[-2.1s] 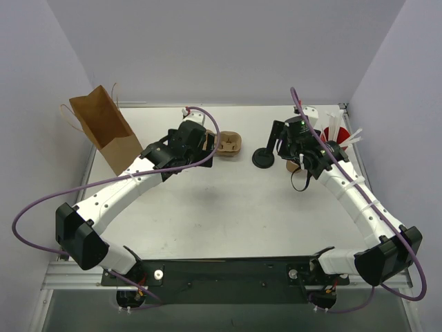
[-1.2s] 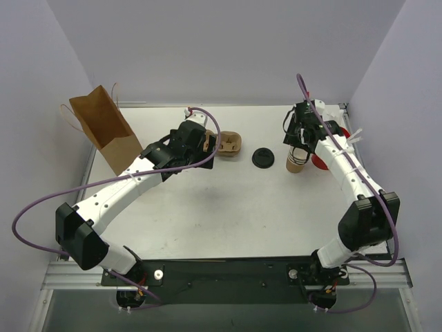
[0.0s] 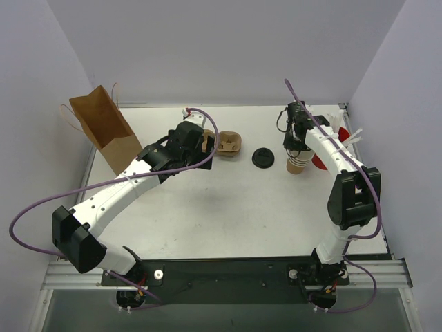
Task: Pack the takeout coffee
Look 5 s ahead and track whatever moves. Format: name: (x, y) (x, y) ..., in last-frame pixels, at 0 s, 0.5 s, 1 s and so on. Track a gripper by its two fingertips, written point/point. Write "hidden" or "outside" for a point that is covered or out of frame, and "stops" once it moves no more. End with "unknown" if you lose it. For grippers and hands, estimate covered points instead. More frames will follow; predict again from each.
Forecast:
brown paper cup: (300, 156) (305, 149) (301, 142) (263, 164) (243, 182) (239, 184) stops
left gripper: (211, 138)/(172, 132) (211, 138)/(172, 132) (209, 138)/(170, 132) (192, 131)/(152, 131) (180, 131)/(139, 134) (175, 132)/(134, 137) (175, 134)/(135, 139) (178, 137)/(137, 140) stops
right gripper: (289, 147)/(299, 150) (292, 143)/(299, 145) (287, 136)/(294, 137) (250, 160)/(257, 161) (228, 178)/(236, 178) (231, 170)/(243, 171) (242, 152)/(261, 156) (253, 144)/(274, 147) (251, 148)/(275, 151) (252, 151)/(274, 154) (253, 152)/(274, 155)

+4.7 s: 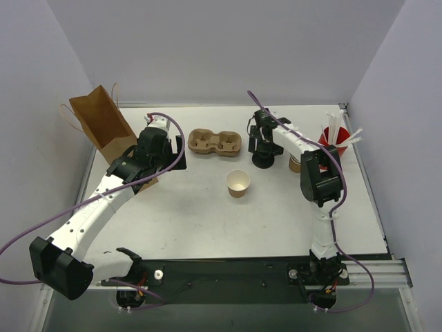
black cup lid: (263, 158) (264, 158) (264, 155) (265, 148) (256, 159) (246, 171) (238, 181) stops
right gripper: (252, 152)/(274, 154) (253, 153)/(274, 155) (254, 150)/(275, 153) (255, 142)/(276, 145) (245, 154)/(267, 155) (235, 167)/(257, 165) (226, 177)/(249, 174) stops

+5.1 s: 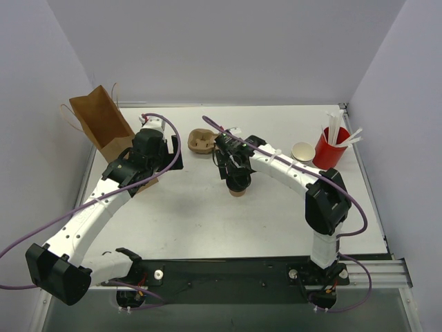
left gripper: (175, 136)/(135, 140) (175, 137)/(135, 140) (178, 138)/(137, 141) (182, 142)/(142, 143) (204, 160)/(180, 151) (226, 178)/(218, 160) (236, 186)/(236, 163) (237, 187)/(237, 164) (237, 187)/(238, 164) (237, 189)/(240, 166) (237, 192)/(242, 168)
right gripper: (224, 178)/(249, 176) (224, 177)/(249, 174) (224, 174)/(251, 172) (226, 172)/(255, 170) (235, 172)/(259, 172) (245, 172)/(263, 174) (248, 173)/(264, 176) (247, 174)/(263, 176) (247, 174)/(262, 176) (248, 173)/(263, 175) (249, 171)/(264, 173)

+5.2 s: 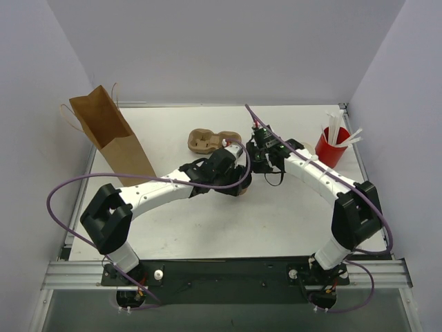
left gripper: (238, 193)/(243, 169) (237, 190)/(243, 167) (236, 190)/(242, 167) (235, 190)/(241, 167) (233, 190)/(240, 167) (231, 188)/(238, 166) (223, 175)/(222, 158) (203, 147)/(181, 143) (202, 147)/(178, 144) stops
right gripper: (249, 170)/(264, 172) (246, 170)/(260, 172) (246, 170)/(260, 172) (245, 171)/(258, 174) (245, 174)/(257, 176) (244, 172)/(257, 175) (240, 164)/(256, 169) (229, 165)/(244, 175) stops

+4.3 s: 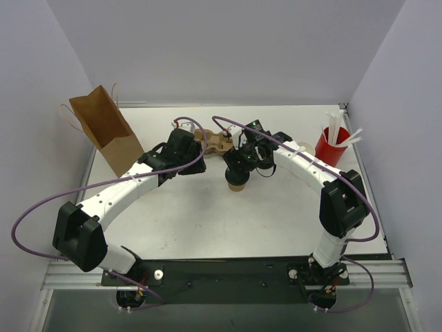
right gripper: (228, 165)/(244, 174) (227, 165)/(244, 174) (227, 166)/(244, 175) (227, 167)/(246, 174) (226, 170)/(247, 175) (226, 173)/(247, 176) (226, 174)/(248, 176) (227, 176)/(249, 176) (227, 178)/(249, 176) stops

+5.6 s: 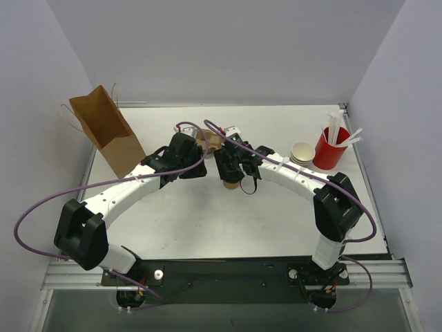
brown paper cup: (231, 176) (230, 175) (230, 174) (230, 173) (233, 173) (240, 174) (271, 191) (303, 201) (315, 202) stops
black cup lid: (232, 173) (230, 172) (230, 170) (230, 168) (233, 169) (240, 170) (272, 188) (305, 199) (317, 199) stops
left gripper: (202, 150)/(178, 146) (202, 150)/(178, 146) (202, 150)/(178, 146) (202, 150)/(178, 146) (201, 150)/(177, 146) (201, 149)/(176, 146) (197, 152)/(171, 149) (195, 156)/(167, 154) stops
right gripper: (222, 176)/(243, 173) (218, 176)/(241, 172) (218, 176)/(241, 172) (218, 174)/(241, 171) (221, 174)/(244, 171) (229, 174)/(251, 174) (259, 187)/(283, 191) (292, 192)/(315, 201) (306, 191)/(328, 202) (306, 189)/(330, 202) (305, 188)/(331, 203)

